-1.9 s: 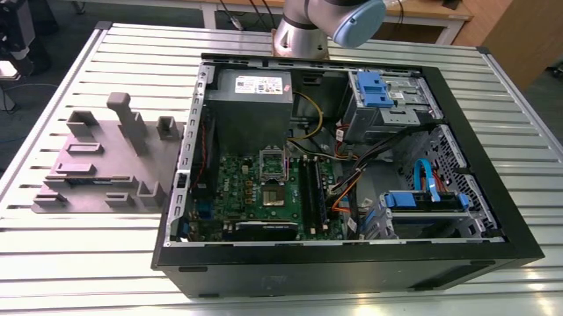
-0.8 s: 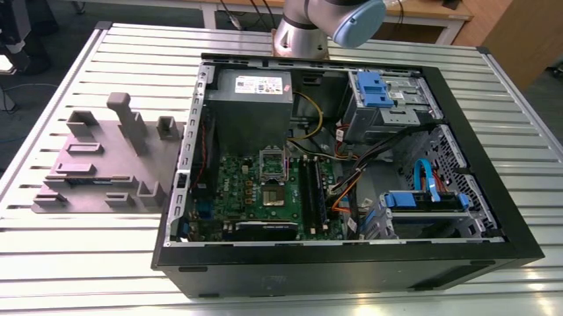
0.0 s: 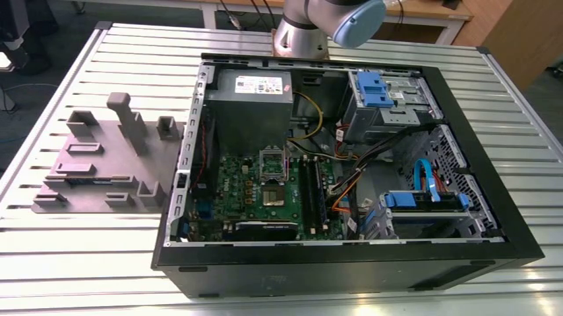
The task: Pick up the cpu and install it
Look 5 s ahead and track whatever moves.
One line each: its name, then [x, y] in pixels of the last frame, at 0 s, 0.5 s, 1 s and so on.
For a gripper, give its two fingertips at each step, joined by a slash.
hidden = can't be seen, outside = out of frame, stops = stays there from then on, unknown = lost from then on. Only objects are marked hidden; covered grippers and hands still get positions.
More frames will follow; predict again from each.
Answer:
square silver CPU chip: [0, 61] [5, 61] [9, 61] [11, 61] [14, 61] [16, 62] [18, 62] [20, 62] [22, 62] [26, 62] [31, 63]
gripper: [26, 71]/outside [32, 71]/[1, 71] [35, 72]/[5, 71] [38, 72]/[7, 71] [39, 72]/[8, 71] [41, 72]/[11, 71] [43, 72]/[13, 71] [45, 72]/[15, 71] [47, 72]/[17, 71] [50, 72]/[20, 71] [55, 72]/[25, 71]

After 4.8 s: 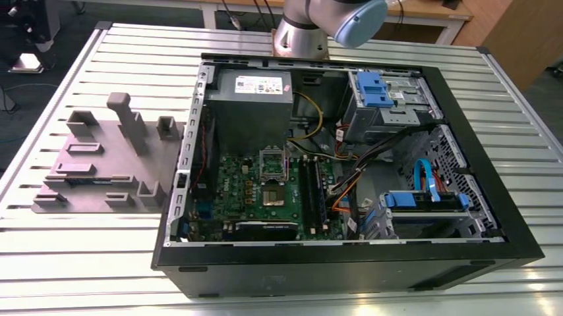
square silver CPU chip: [28, 62] [34, 63] [40, 63] [46, 64] [52, 65] [55, 66] [63, 67] [72, 68] [81, 69] [91, 70] [102, 70]
gripper: [53, 72]/[23, 71] [59, 72]/[29, 71] [64, 72]/[34, 71] [73, 72]/[43, 71] [78, 72]/[48, 72] [79, 74]/[48, 74] [83, 76]/[53, 75] [92, 76]/[62, 76] [102, 77]/[73, 76] [113, 78]/[83, 77] [123, 78]/[93, 77]

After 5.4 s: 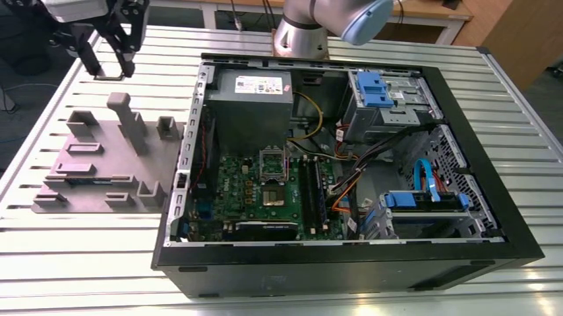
square silver CPU chip: [110, 71] [119, 72] [128, 72] [136, 73] [143, 73] [146, 74] [147, 75] [149, 77] [162, 77] [174, 78] [184, 78]
gripper: [131, 78]/[102, 77] [141, 79]/[112, 78] [150, 79]/[121, 78] [157, 79]/[128, 78] [163, 80]/[135, 78] [166, 80]/[137, 79] [165, 82]/[136, 81] [168, 83]/[139, 82] [181, 83]/[152, 82] [193, 84]/[164, 83] [202, 84]/[174, 83]

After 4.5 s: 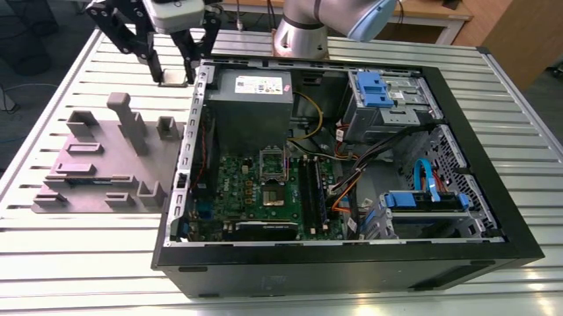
square silver CPU chip: [174, 78] [184, 78] [192, 78] [201, 79] [208, 80] [213, 80] [217, 80] [220, 81] [224, 82] [227, 83] [229, 88]
gripper: [193, 84]/[164, 83] [202, 84]/[174, 83] [211, 84]/[182, 83] [218, 85]/[190, 84] [225, 85]/[197, 84] [231, 85]/[203, 84] [232, 85]/[205, 84] [233, 85]/[205, 84] [239, 86]/[212, 84] [243, 88]/[215, 87] [245, 94]/[217, 92]

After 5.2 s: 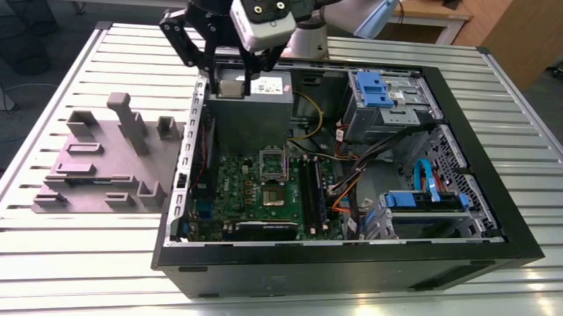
square silver CPU chip: [230, 90] [243, 90] [254, 91] [264, 91] [271, 92] [272, 93] [272, 94] [273, 96] [277, 98] [279, 101] [280, 104]
gripper: [248, 94]/[220, 93] [260, 95]/[232, 94] [273, 96]/[245, 94] [284, 96]/[257, 95] [286, 96]/[259, 95] [287, 97]/[259, 96] [287, 99]/[259, 98] [289, 100]/[262, 99] [294, 102]/[267, 101] [294, 106]/[267, 105] [295, 109]/[268, 107]

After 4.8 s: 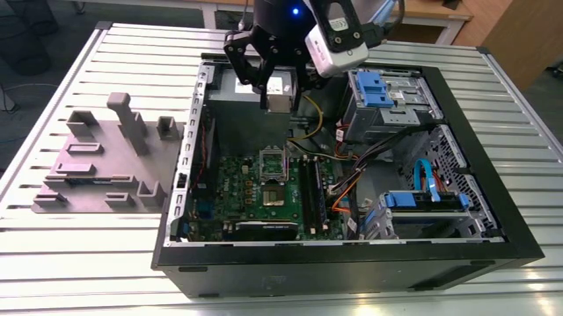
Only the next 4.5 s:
square silver CPU chip: [279, 104] [281, 104] [281, 104] [281, 104] [282, 107] [283, 110] [284, 113] [284, 120] [284, 127] [283, 133]
gripper: [294, 108]/[267, 107] [296, 109]/[269, 108] [297, 109]/[270, 108] [297, 109]/[270, 108] [297, 110]/[270, 109] [297, 113]/[270, 112] [299, 118]/[272, 117] [299, 125]/[273, 124] [299, 132]/[273, 131] [299, 139]/[273, 138]

